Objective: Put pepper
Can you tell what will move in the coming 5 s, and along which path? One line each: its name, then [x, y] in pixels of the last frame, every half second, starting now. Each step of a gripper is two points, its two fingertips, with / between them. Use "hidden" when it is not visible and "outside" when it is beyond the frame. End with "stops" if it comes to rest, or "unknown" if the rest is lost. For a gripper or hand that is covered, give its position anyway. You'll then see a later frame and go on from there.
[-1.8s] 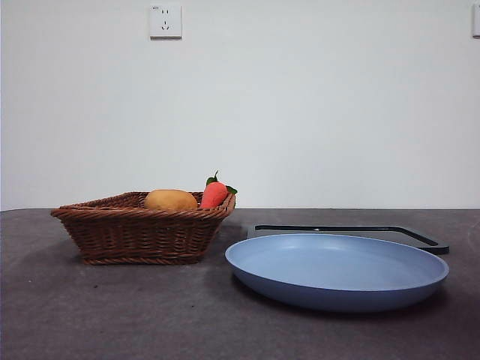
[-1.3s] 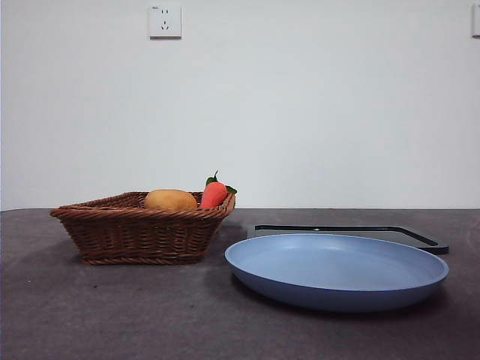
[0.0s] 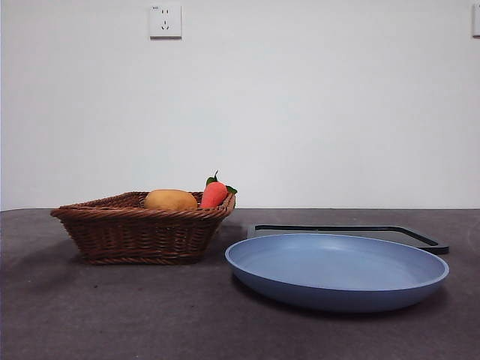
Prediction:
blue plate: [337, 272] [337, 272] [335, 272] [336, 263] [378, 167] [391, 130] [387, 127] [386, 126] [385, 140] [361, 161] [317, 176]
green pepper: hidden hidden hidden hidden hidden hidden hidden hidden hidden [204, 125] [279, 125]
left gripper: outside outside outside [0, 49]/[9, 30] [63, 99]/[98, 81] [112, 176]/[156, 166] [121, 216]/[166, 210] [127, 230]/[159, 226] [139, 184]/[165, 182] [187, 130]/[214, 131] [263, 133]/[291, 137]
right gripper: outside [443, 131]/[468, 146] [406, 237]/[434, 247] [403, 249]/[412, 252] [446, 148]/[454, 154] [461, 113]/[469, 120] [458, 111]/[466, 117] [457, 110]/[464, 117] [456, 125]/[463, 131] [433, 150]/[441, 155] [391, 174]/[399, 178]

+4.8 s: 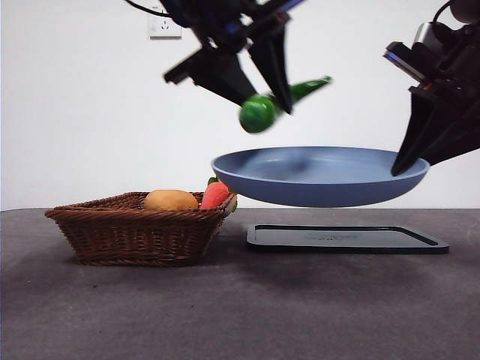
blue plate: [320, 175] [312, 176] [312, 176] [341, 169] [340, 214] [340, 225] stops
green pepper: [276, 103] [284, 161] [285, 164] [322, 161] [328, 209] [330, 219] stops
left gripper: [259, 110]/[289, 113] [268, 171]/[293, 176] [264, 157]/[296, 156] [232, 14]/[267, 3] outside outside outside outside outside outside outside
right gripper: [394, 174]/[402, 178] [387, 174]/[395, 178] [387, 173]/[395, 177] [408, 170]/[415, 173] [396, 211]/[403, 215] [392, 224]/[405, 232] [392, 211]/[415, 222] outside outside outside outside

